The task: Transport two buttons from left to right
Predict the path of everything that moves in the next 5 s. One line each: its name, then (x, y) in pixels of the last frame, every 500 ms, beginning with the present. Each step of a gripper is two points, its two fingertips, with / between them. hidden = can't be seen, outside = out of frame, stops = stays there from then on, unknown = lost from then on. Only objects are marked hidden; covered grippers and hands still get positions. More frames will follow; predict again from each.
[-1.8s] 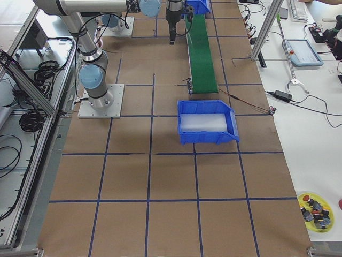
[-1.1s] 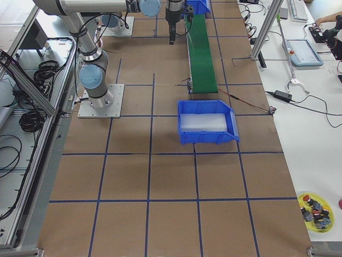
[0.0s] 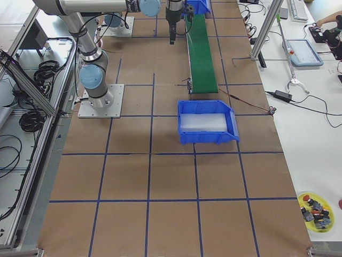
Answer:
robot's left gripper: outside outside outside outside outside/(182, 1) (181, 3)/(181, 8) (181, 4)/(181, 9) (182, 4)/(182, 7) outside outside outside

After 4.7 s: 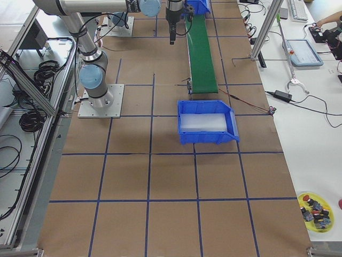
yellow-capped push button: hidden hidden hidden (198, 20) (198, 21) (198, 22) (199, 23) (199, 25) (199, 27) (199, 28) (200, 30)
robot's left gripper: outside (195, 3)/(196, 6) (197, 15)/(199, 18) (197, 19)/(198, 22) (197, 16)/(199, 20) (198, 7)/(201, 14) outside/(201, 0) outside outside outside outside

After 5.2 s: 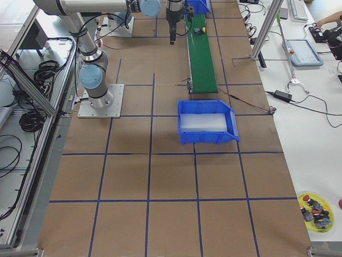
yellow-capped push button: (200, 31) (200, 32) (200, 34) (201, 36) (201, 38) (201, 40) (201, 42) (201, 43) (202, 45) (202, 47) (202, 48)
robot's left gripper: outside outside/(193, 1) (194, 1)/(194, 6) (196, 4)/(196, 10) (196, 6)/(196, 10) (195, 6)/(195, 8) outside/(195, 2) outside outside outside/(200, 2) (197, 6)/(198, 9)
robot's right gripper: (172, 33)/(172, 44) (172, 33)/(172, 44) (172, 33)/(172, 44) (172, 33)/(172, 44) (172, 33)/(172, 44) (172, 33)/(172, 44) (172, 33)/(172, 44) (172, 33)/(172, 44) (173, 33)/(173, 45) (184, 38)/(184, 49) (195, 45)/(196, 56)

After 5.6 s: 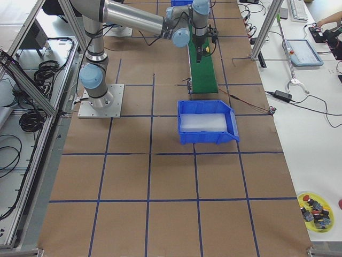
yellow-capped push button: (203, 50) (203, 53) (203, 54) (204, 56) (204, 59) (204, 61) (205, 63) (205, 63) (206, 64) (207, 66) (206, 82)
robot's left gripper: (198, 15)/(198, 17) (197, 15)/(198, 18) (198, 8)/(200, 15) outside/(197, 1) outside outside outside outside outside stops
robot's right gripper: (198, 52)/(198, 63) (198, 55)/(198, 66) (197, 58)/(198, 69) (200, 59)/(201, 70) (203, 60)/(203, 71) (205, 58)/(204, 69) (205, 59)/(205, 70) (204, 61)/(204, 72) (203, 66)/(203, 72) (206, 62)/(206, 66) (213, 70)/(214, 76)

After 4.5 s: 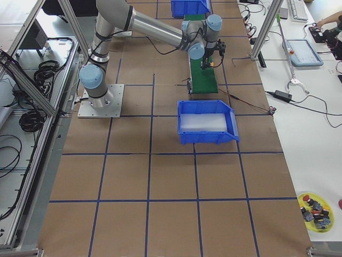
yellow-capped push button: (207, 65) (206, 81) (205, 96) (202, 109) (197, 119) (195, 122) stops
red-capped push button: hidden hidden hidden (199, 37) (199, 39) (200, 41) (200, 43) (201, 45) (201, 47) hidden hidden
robot's right gripper: (205, 62)/(205, 67) (213, 69)/(214, 74) (205, 94)/(206, 100) (195, 112)/(196, 118) (192, 119)/(193, 125) (191, 122)/(192, 128) (189, 122)/(190, 129) (190, 119)/(192, 131) (199, 110)/(202, 123) (207, 86)/(210, 98) (197, 61)/(198, 73)

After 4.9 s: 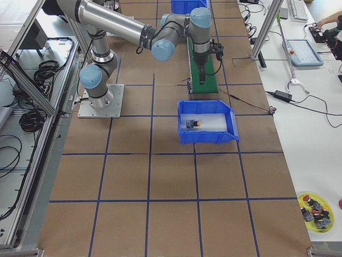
red-capped push button: hidden hidden hidden (203, 58) (203, 60) (204, 63) (204, 65) (204, 67) (204, 69) (208, 68) (215, 85)
robot's right gripper: (198, 66)/(199, 78) (195, 49)/(196, 59) (195, 48)/(196, 58) (195, 48)/(196, 59) (200, 52)/(200, 63) (204, 54)/(205, 65) (204, 58)/(205, 69) (204, 63)/(205, 73) (203, 68)/(204, 74) (206, 68)/(207, 73) (220, 77)/(221, 83)

